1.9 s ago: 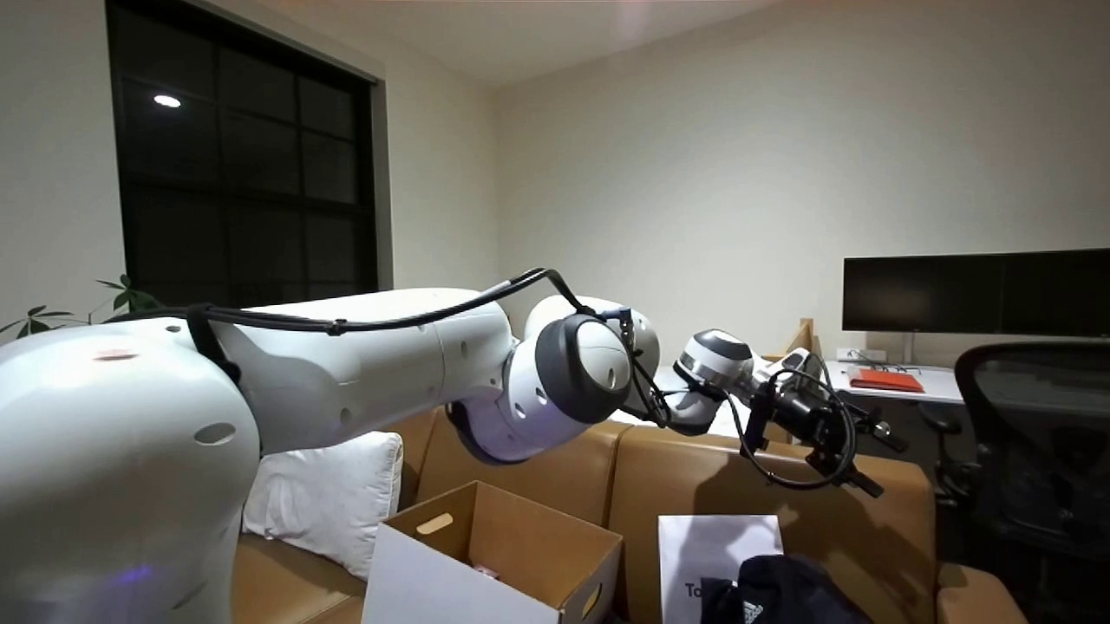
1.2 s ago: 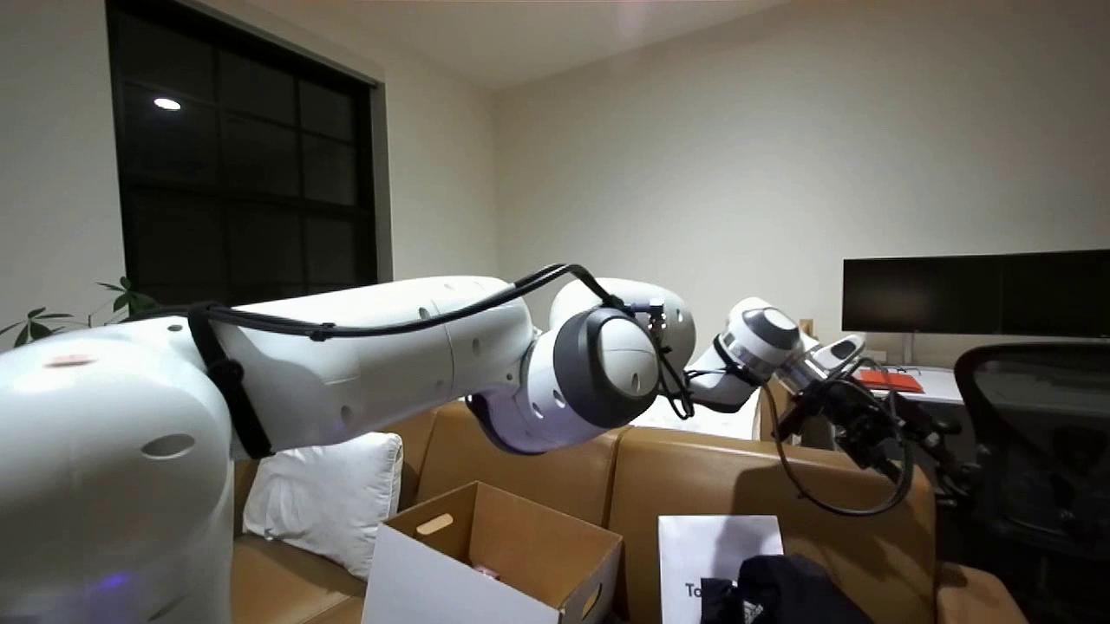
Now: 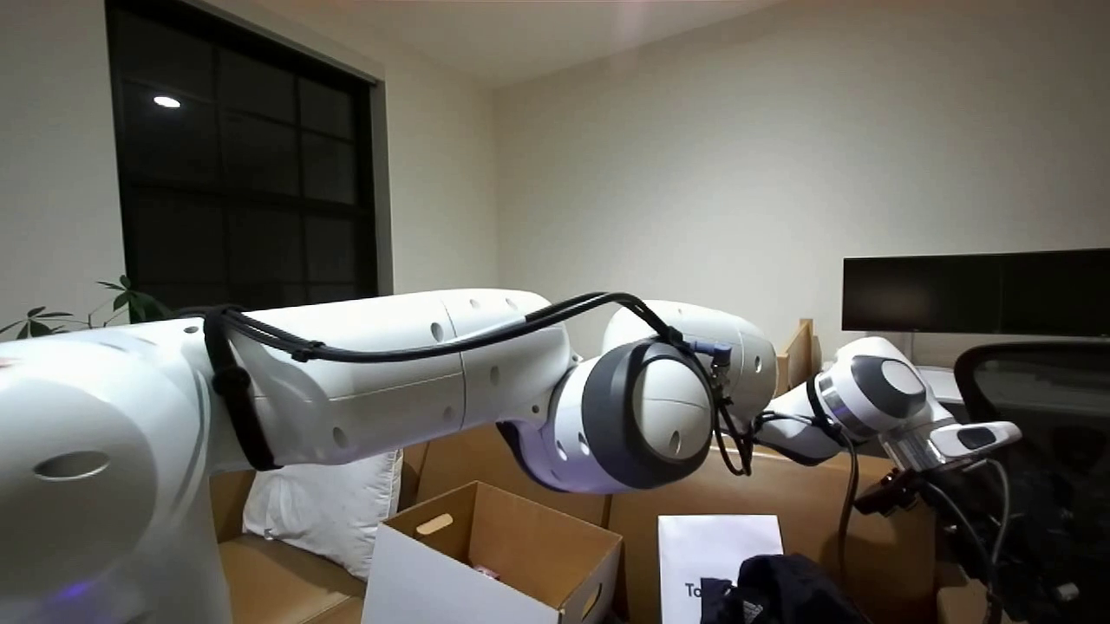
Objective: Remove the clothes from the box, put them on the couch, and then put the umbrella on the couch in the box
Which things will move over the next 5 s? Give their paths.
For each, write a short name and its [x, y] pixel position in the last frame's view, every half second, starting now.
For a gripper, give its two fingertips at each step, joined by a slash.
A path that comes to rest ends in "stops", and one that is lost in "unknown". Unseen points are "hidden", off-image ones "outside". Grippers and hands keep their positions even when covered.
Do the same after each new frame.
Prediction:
gripper: outside/[1032, 621] outside outside outside outside outside outside outside [959, 553]/[958, 553] [1035, 498]/[1040, 505] [967, 493]/[978, 498]

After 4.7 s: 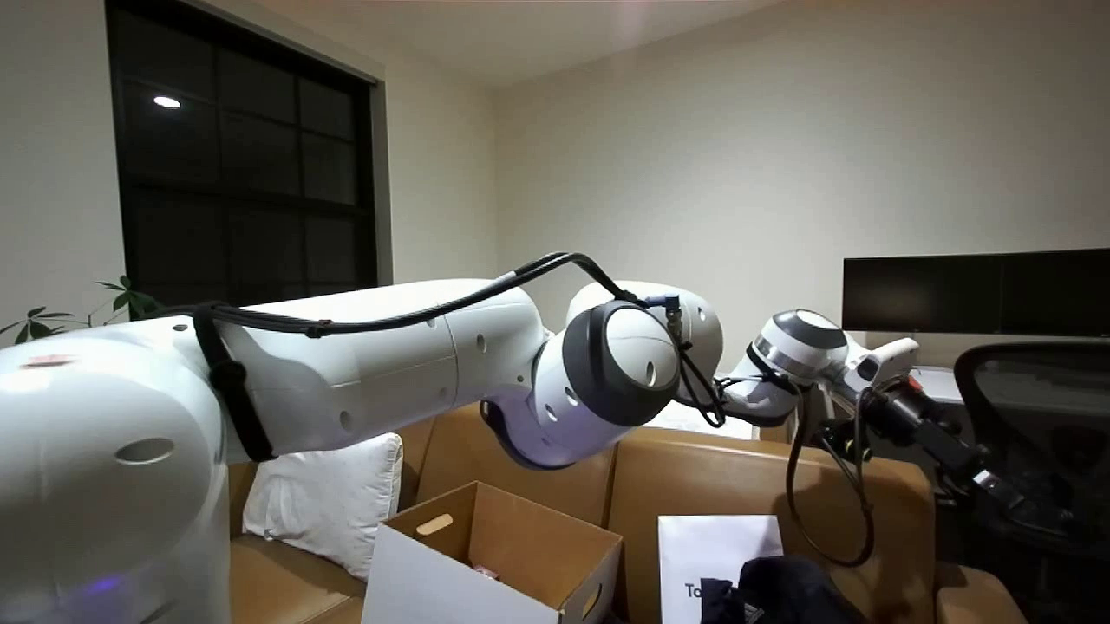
gripper: [1023, 503]/[1033, 510] [959, 488]/[969, 493] [960, 396]/[967, 421] [1096, 405]/[1104, 434] outside outside outside outside outside outside outside

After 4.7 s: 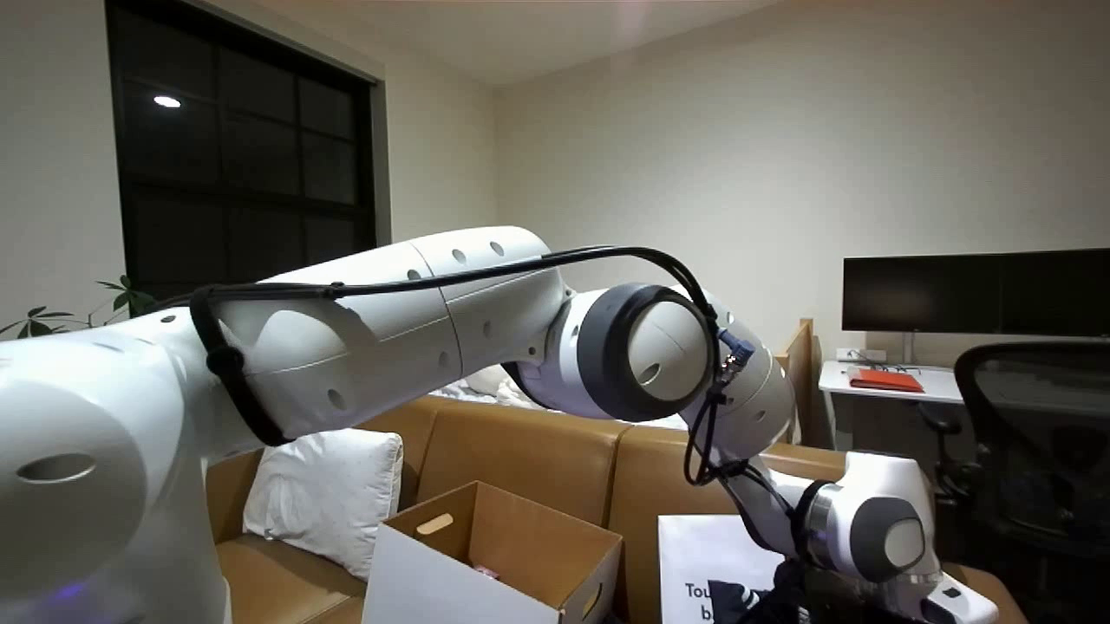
folded clear and white umbrella: hidden hidden [949, 610] [927, 542] [893, 459] [888, 480] [811, 485] [750, 471] [702, 438] [657, 400] [605, 403]
gripper: outside outside outside [916, 548]/[912, 542] [862, 434]/[862, 434] [883, 479]/[882, 480] [793, 481]/[791, 482] [768, 475]/[766, 476] [671, 394]/[670, 393] [653, 382]/[652, 382] [583, 374]/[581, 374]

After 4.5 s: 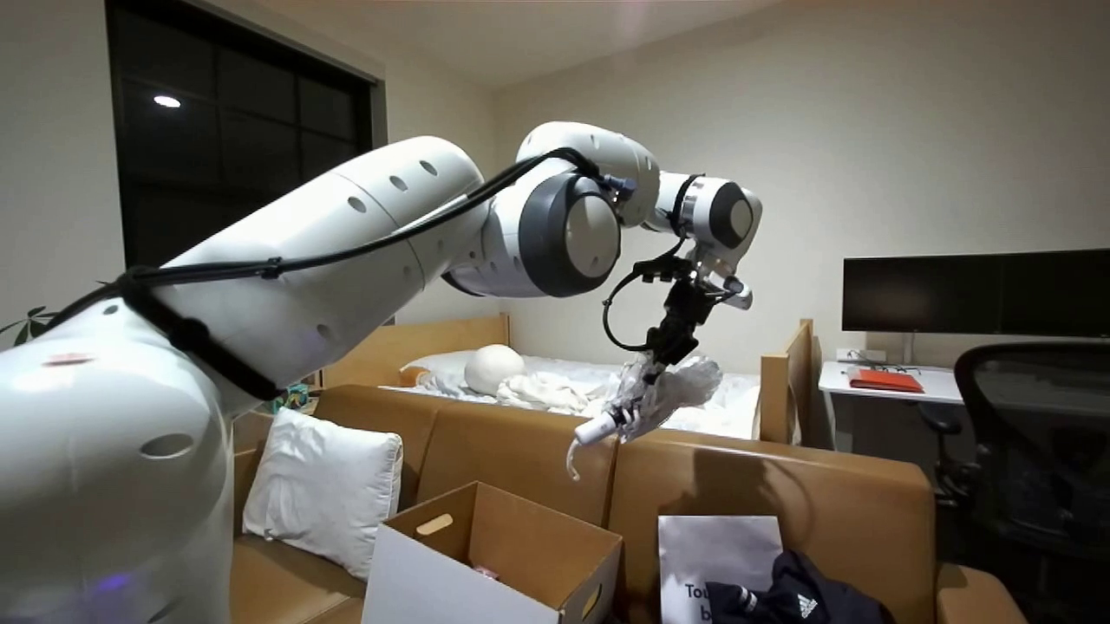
folded clear and white umbrella: [654, 397] [602, 403] [550, 410] [509, 419] [494, 436] [484, 468] [475, 517] [490, 534] [498, 470] [493, 478] [502, 498]
gripper: [649, 383]/[648, 383] [578, 374]/[576, 373] [516, 378]/[514, 377] [511, 410]/[510, 409] [501, 422]/[499, 421] [494, 454]/[492, 453] [485, 508]/[482, 507] [500, 533]/[498, 532] [501, 459]/[500, 458] [497, 465]/[496, 464] [520, 485]/[519, 484]

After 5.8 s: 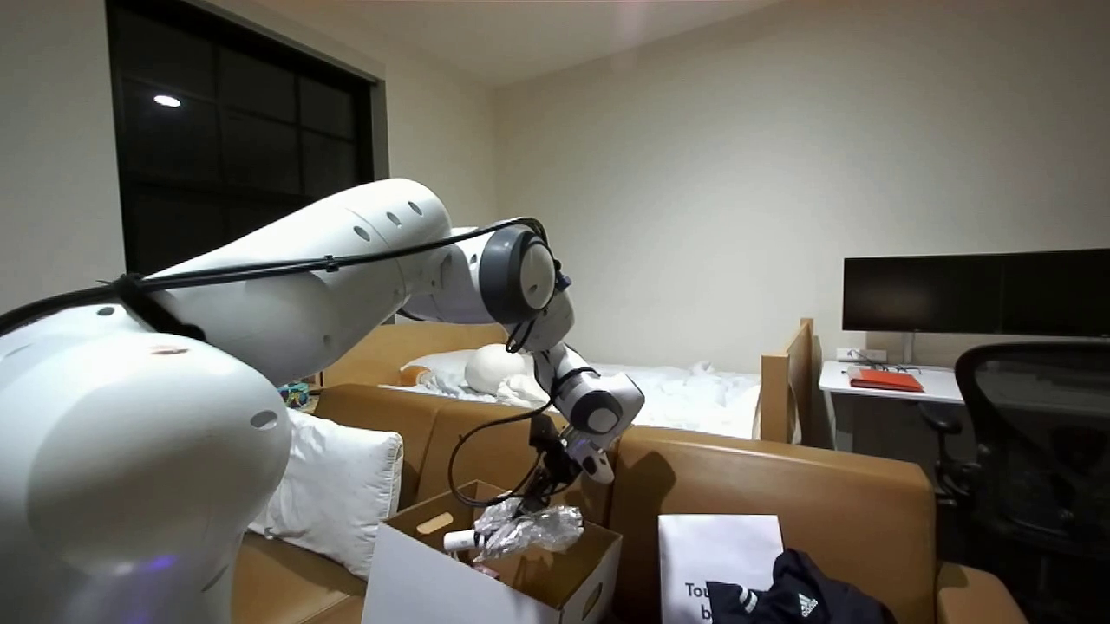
folded clear and white umbrella: [519, 530] [519, 536] [519, 535] [535, 540] [531, 572] [522, 596] stops
gripper: [514, 519]/[514, 518] [520, 531]/[520, 530] [510, 522]/[510, 520] [525, 528]/[525, 526] [534, 541]/[540, 531] [516, 509]/[526, 494] [543, 467]/[541, 459] [643, 476]/[622, 471] [778, 540]/[741, 521] [802, 491]/[771, 462] [746, 569]/[728, 534]

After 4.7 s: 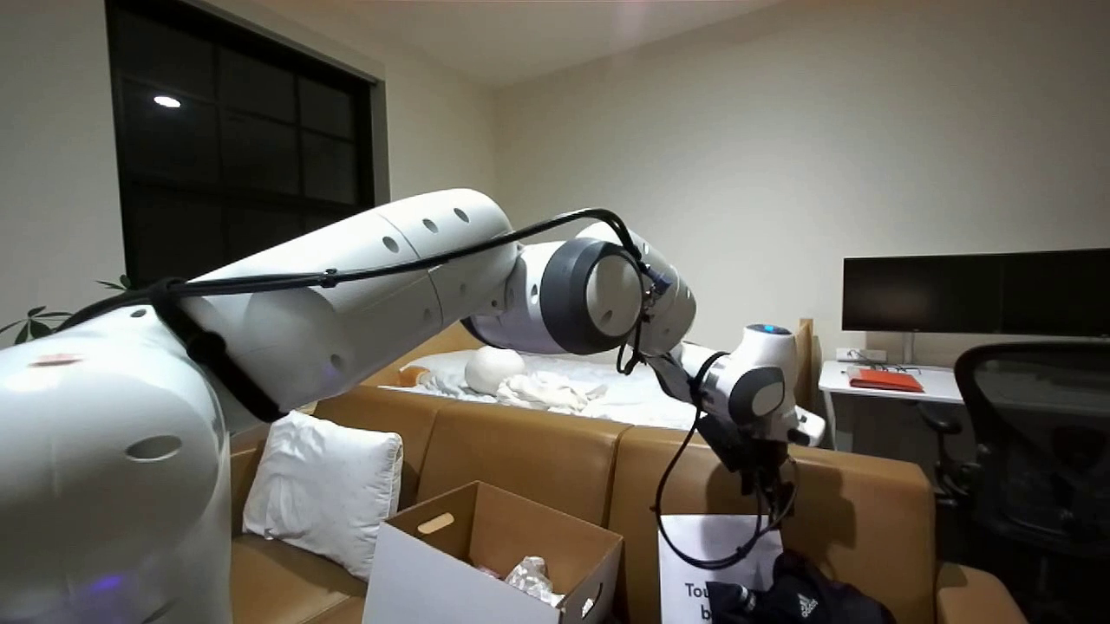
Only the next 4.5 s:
gripper: [776, 525]/[751, 493] [718, 572]/[710, 534] [685, 569]/[683, 528] [662, 567]/[658, 528] [714, 534]/[703, 496] [728, 570]/[717, 529] [725, 577]/[715, 539] [718, 536]/[709, 501] [723, 554]/[714, 518] [753, 579]/[745, 544]

